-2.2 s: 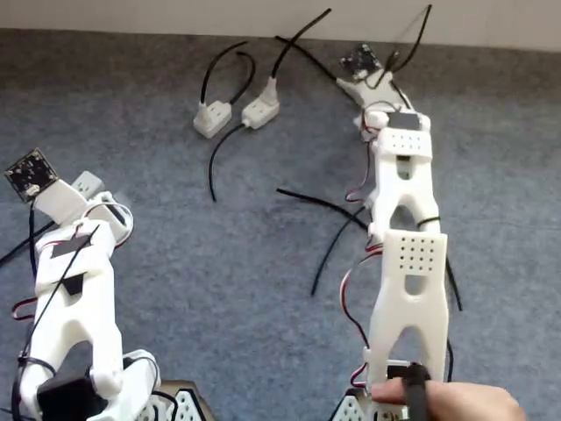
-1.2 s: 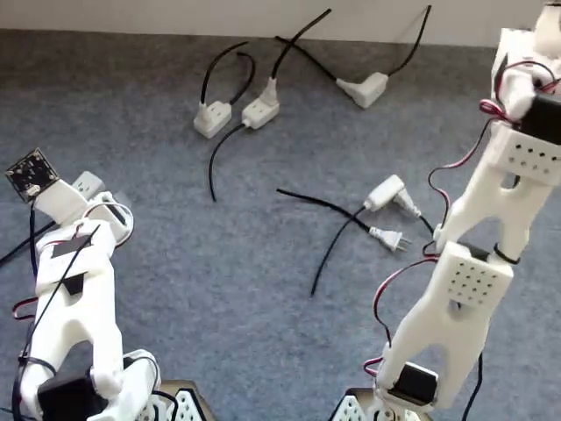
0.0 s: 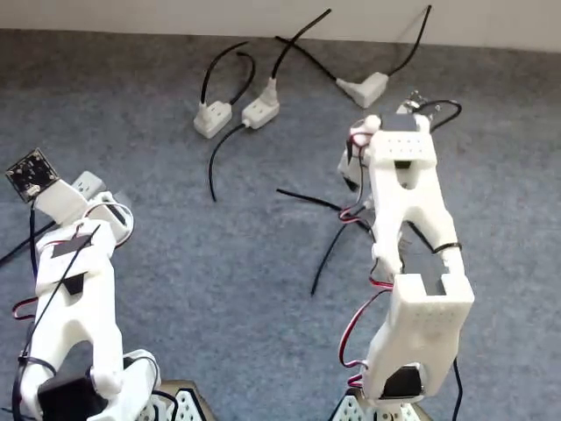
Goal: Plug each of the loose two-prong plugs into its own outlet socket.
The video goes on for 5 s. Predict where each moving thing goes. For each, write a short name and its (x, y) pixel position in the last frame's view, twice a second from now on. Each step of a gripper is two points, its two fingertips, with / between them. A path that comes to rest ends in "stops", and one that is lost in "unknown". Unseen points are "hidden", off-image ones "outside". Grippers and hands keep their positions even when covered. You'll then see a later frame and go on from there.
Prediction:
white socket with inserted plug: (388, 194) (397, 189) (399, 188) (400, 187) (397, 163) (394, 133) (392, 103) (391, 97) stops
left gripper: (90, 209)/(119, 194) (90, 209)/(119, 194) (90, 209)/(119, 194) (90, 209)/(119, 194) (90, 209)/(119, 194) (90, 209)/(119, 194) (90, 209)/(119, 194) (80, 202)/(111, 190) (64, 190)/(96, 185) (58, 183)/(90, 185) (69, 185)/(97, 195)
right gripper: (359, 191)/(387, 210) (381, 182)/(411, 202) (387, 173)/(417, 193) (391, 179)/(413, 198) (402, 151)/(431, 158) (414, 113)/(455, 107) (427, 76)/(479, 56) outside outside outside outside

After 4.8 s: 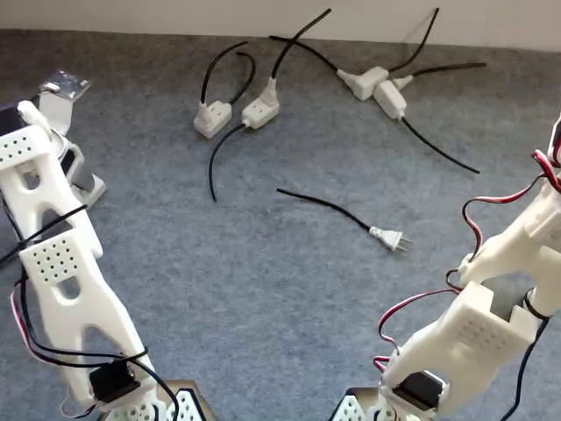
white outlet socket with black cord: (84, 194) (86, 196) (89, 198) hidden hidden hidden (243, 238) (241, 239) (264, 266) (279, 275) (276, 275)
left gripper: (64, 183)/(93, 189) (76, 189)/(103, 203) (80, 192)/(107, 207) (98, 176)/(126, 189) (185, 197)/(215, 215) (219, 231)/(242, 250) (243, 226)/(264, 246) (233, 231)/(254, 251) (257, 258)/(273, 283) (280, 261)/(296, 283) (272, 262)/(286, 293)

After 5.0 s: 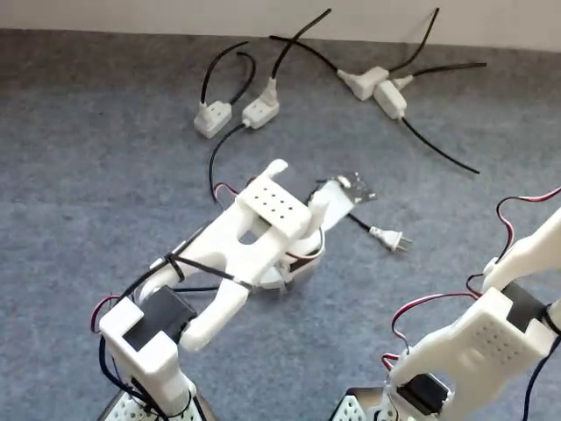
white outlet socket with black cord: (276, 275) (282, 286) hidden hidden hidden (288, 289) (290, 292) (267, 258) (243, 224) (232, 213) (225, 209)
left gripper: (272, 262)/(286, 293) (271, 269)/(286, 296) (278, 293)/(292, 327) (277, 290)/(292, 323) (274, 280)/(291, 309) (271, 269)/(290, 296) (277, 281)/(296, 306) (254, 251)/(279, 274) (232, 221)/(262, 242) (208, 204)/(241, 218) (185, 190)/(219, 197)

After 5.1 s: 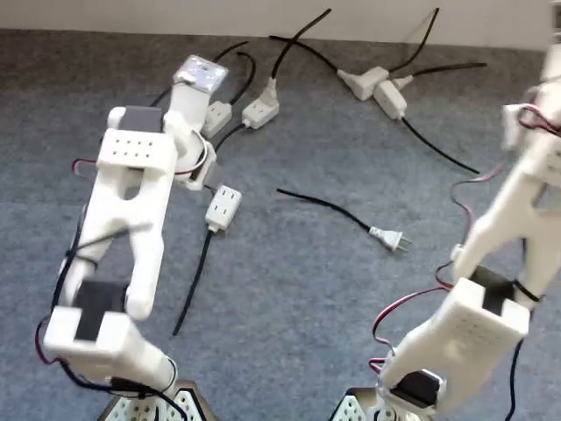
left gripper: (181, 187)/(215, 193) (179, 188)/(216, 189) (177, 189)/(217, 186) (175, 189)/(218, 182) (175, 189)/(218, 182) (175, 189)/(218, 182) (175, 189)/(218, 182) (175, 189)/(218, 182) (175, 189)/(218, 182) (199, 177)/(241, 181) (228, 162)/(270, 178)
right gripper: outside outside outside (377, 250)/(387, 219) (386, 244)/(396, 215) (389, 245)/(399, 218) (386, 246)/(396, 225) (386, 243)/(396, 229) (359, 160)/(372, 148) (327, 118)/(345, 109) (294, 88)/(318, 80)

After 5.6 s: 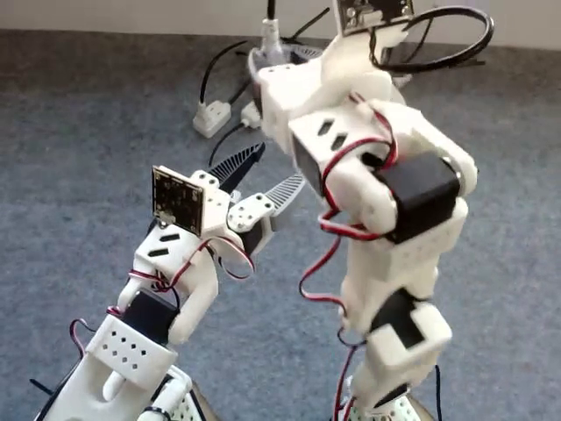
white two-prong plug with black cord: (273, 47) (286, 102) (285, 132) (281, 149) (290, 173) (304, 196) (307, 186) (302, 156) hidden hidden hidden
left gripper: (264, 144)/(305, 175) (270, 150)/(311, 182) (269, 150)/(311, 182) (268, 148)/(310, 180) (277, 152)/(317, 184) (283, 156)/(327, 185) (278, 160)/(324, 187) (228, 162)/(270, 177) (119, 178)/(156, 166) (75, 222)/(101, 206) (75, 240)/(102, 225)
right gripper: (254, 51)/(285, 46) (266, 108)/(296, 99) (266, 137)/(295, 128) (263, 151)/(291, 143) (273, 174)/(299, 164) (286, 195)/(312, 183) (287, 186)/(313, 176) (298, 141)/(323, 134) (303, 129)/(325, 126) (258, 161)/(278, 159) (236, 181)/(254, 179)

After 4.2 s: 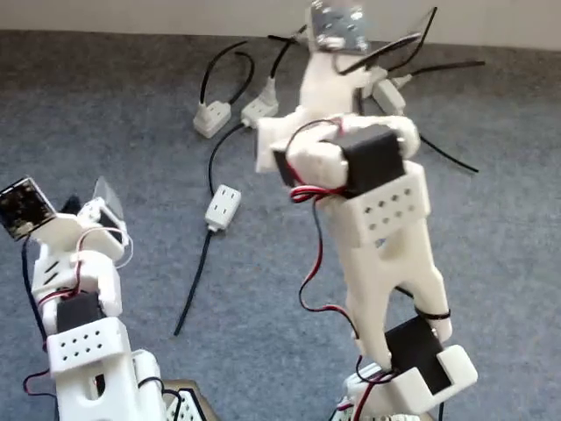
left gripper: (75, 196)/(101, 177) (75, 240)/(102, 225) (76, 240)/(103, 225) stops
right gripper: (284, 146)/(305, 143) (240, 171)/(259, 169) (231, 186)/(249, 184) (219, 193)/(237, 190) (217, 192)/(234, 189) (222, 188)/(240, 185) (223, 190)/(241, 188) (220, 197)/(238, 194) (216, 203)/(234, 200) (210, 211)/(229, 209) (223, 211)/(241, 209)

